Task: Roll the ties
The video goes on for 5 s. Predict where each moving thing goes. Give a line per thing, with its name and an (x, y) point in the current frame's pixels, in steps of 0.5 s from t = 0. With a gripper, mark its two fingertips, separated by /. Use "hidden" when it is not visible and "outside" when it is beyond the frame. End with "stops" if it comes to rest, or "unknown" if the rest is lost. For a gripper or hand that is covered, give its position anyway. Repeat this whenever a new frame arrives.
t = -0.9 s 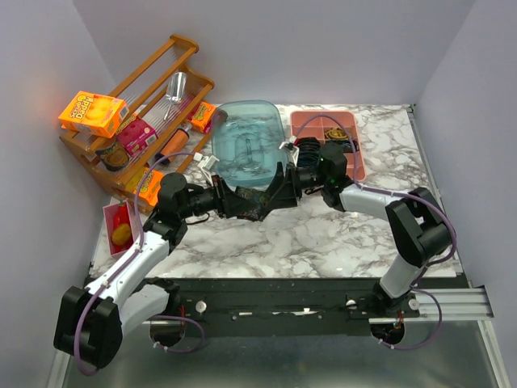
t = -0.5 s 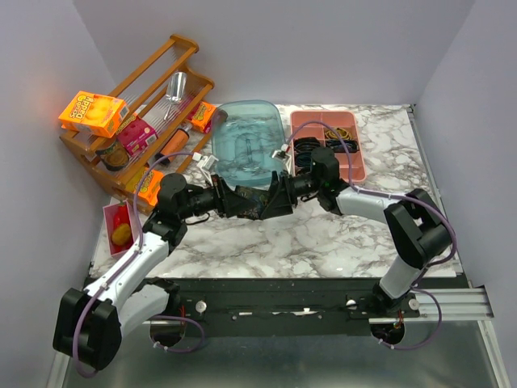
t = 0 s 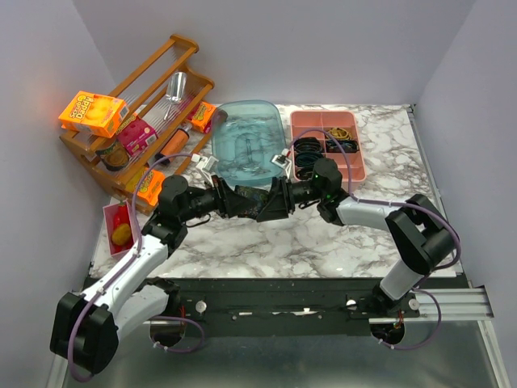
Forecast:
dark patterned rolled tie: (250, 202) (250, 202) (251, 200) (256, 191) (267, 177) (295, 148) (324, 115) (323, 121) (330, 138) (339, 152) (341, 153)
robot's left gripper: (252, 199)/(256, 201) (251, 197)/(255, 199) (247, 197)/(257, 201) (238, 185)/(255, 189) (230, 172)/(250, 175) (236, 170)/(257, 173) (249, 141)/(271, 143) (253, 141)/(275, 143) (255, 150)/(275, 152) stops
robot's right gripper: (257, 219)/(255, 216) (252, 216)/(252, 215) (252, 215)/(252, 215) (254, 212)/(256, 211) (267, 192)/(269, 191) (300, 164)/(305, 161) (331, 131)/(335, 128) (332, 130)/(335, 126) (344, 145)/(345, 141) (358, 162)/(359, 158) (360, 158)/(362, 154)

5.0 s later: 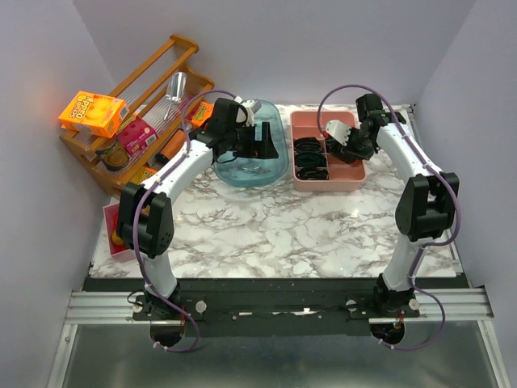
robot's right gripper: (360, 158)/(362, 154) (363, 162)/(364, 158) (356, 165)/(357, 161) (352, 167)/(352, 163) (350, 175)/(354, 152) (346, 167)/(351, 143) (332, 156)/(340, 133) (334, 155)/(337, 148) (332, 162)/(334, 158) (328, 172)/(331, 168) (316, 145)/(330, 124)

